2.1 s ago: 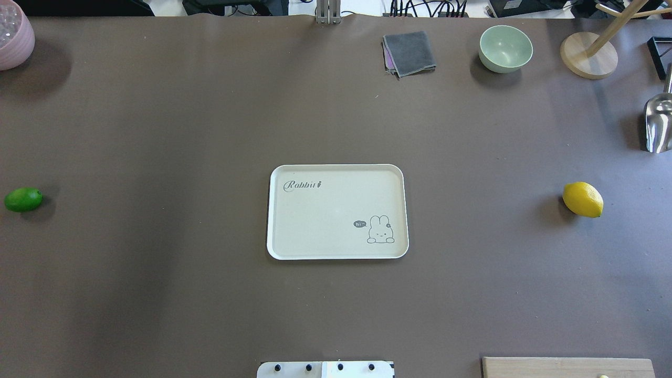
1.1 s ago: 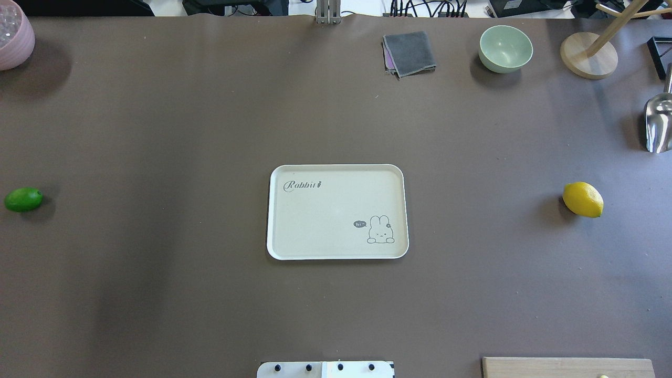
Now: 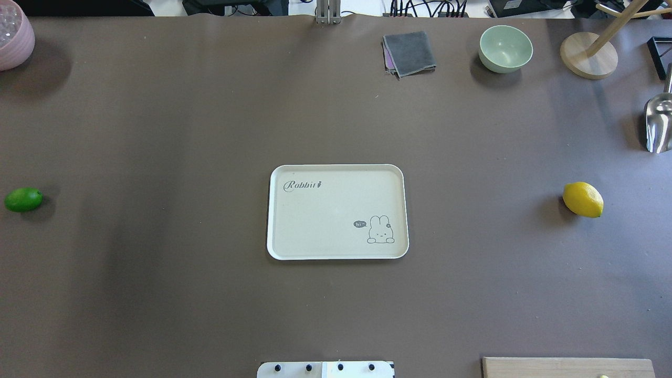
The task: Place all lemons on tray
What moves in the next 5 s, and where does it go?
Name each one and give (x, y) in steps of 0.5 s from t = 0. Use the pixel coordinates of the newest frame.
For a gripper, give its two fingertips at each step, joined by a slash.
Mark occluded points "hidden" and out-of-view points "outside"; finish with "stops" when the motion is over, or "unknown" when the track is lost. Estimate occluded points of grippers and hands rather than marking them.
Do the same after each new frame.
green lime-like lemon: (23, 200) (23, 200) (23, 199) (24, 198) (30, 194) (117, 169) (227, 170) (305, 195) stops
robot's left gripper: outside/(4, 172) (20, 206)/(40, 223) (44, 222)/(62, 241) (61, 220)/(77, 239) (77, 217)/(86, 229) (141, 183)/(151, 190) (252, 185)/(264, 188) (306, 208)/(322, 210) (270, 198)/(297, 201) (153, 169)/(175, 179) (124, 166)/(144, 178)
robot's right gripper: outside outside outside outside outside outside outside outside outside (622, 153)/(663, 132) (592, 178)/(626, 159)

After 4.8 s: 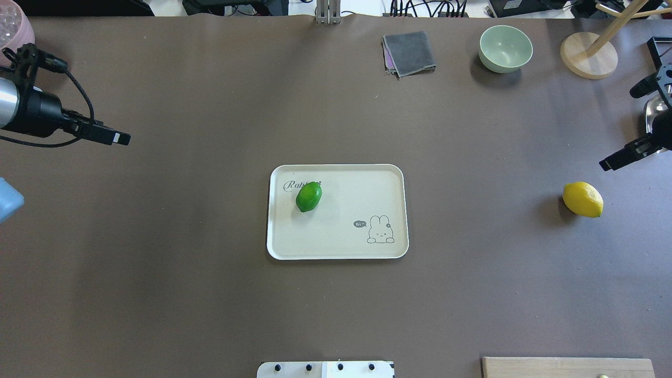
yellow lemon: (583, 200) (583, 200) (579, 198) (540, 185) (469, 183) (389, 196) (383, 190) (378, 186) stops
robot's left gripper: (127, 166)/(147, 177) (123, 167)/(144, 178) (124, 166)/(144, 178) (124, 166)/(144, 178) (124, 166)/(144, 178) (124, 166)/(144, 178) (124, 167)/(144, 178) (99, 164)/(121, 175) (15, 152)/(39, 165) outside outside
robot's right gripper: (602, 167)/(637, 146) (581, 191)/(614, 173) (572, 207)/(603, 188) (554, 195)/(575, 182) (457, 184)/(483, 181) (373, 197)/(399, 199) (361, 179)/(401, 181) (433, 149)/(473, 141) (574, 125)/(618, 109) outside outside

